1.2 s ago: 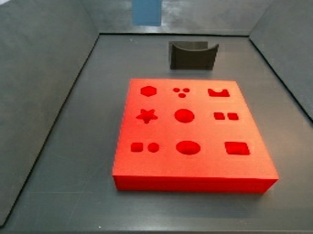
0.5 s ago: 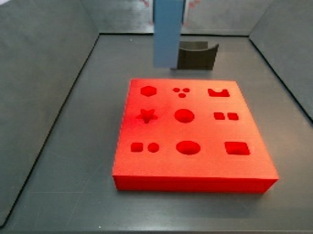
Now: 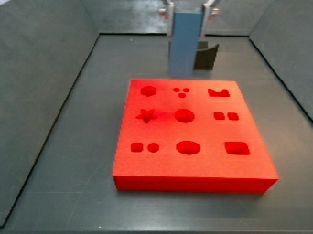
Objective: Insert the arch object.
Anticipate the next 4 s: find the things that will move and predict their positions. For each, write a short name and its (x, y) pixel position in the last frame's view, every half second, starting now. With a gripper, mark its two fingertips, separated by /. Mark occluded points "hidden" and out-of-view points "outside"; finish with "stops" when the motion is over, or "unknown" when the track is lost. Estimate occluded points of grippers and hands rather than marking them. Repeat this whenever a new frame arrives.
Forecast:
blue arch peg: (185, 42) (205, 43) (221, 46) (234, 53) (238, 56) (231, 63) (229, 65) (225, 73) (220, 85)
gripper: (197, 34)/(172, 33) (217, 35)/(193, 35) (235, 37)/(211, 37) (247, 44)/(223, 44) (251, 49)/(228, 50) (243, 56)/(221, 56) (240, 59)/(219, 59) (237, 64)/(216, 64) (231, 78)/(212, 77)

